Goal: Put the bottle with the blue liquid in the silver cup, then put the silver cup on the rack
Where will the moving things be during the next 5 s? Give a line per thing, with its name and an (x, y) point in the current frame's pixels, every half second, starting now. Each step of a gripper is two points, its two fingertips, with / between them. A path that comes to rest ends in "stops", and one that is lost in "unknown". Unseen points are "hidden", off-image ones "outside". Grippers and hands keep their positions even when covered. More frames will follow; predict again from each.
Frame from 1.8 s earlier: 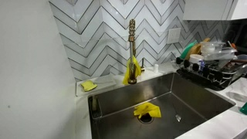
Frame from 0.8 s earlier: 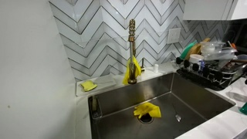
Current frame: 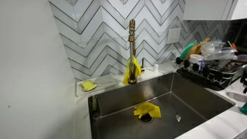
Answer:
gripper: outside/(245, 93) outside outside outside outside outside outside outside outside outside outside

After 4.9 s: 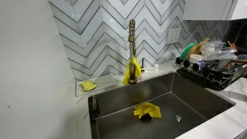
silver cup: hidden hidden hidden hidden hidden hidden hidden hidden (240, 59) (230, 62) (225, 67)
gripper: outside outside outside outside outside outside outside outside outside/(234, 53) (237, 62)/(221, 59) (230, 66)/(215, 63)

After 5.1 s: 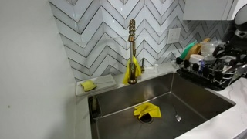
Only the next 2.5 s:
gripper: (230, 67)/(215, 63) (234, 63)/(215, 59) (242, 58)/(221, 53) outside/(228, 47) outside/(239, 47) outside

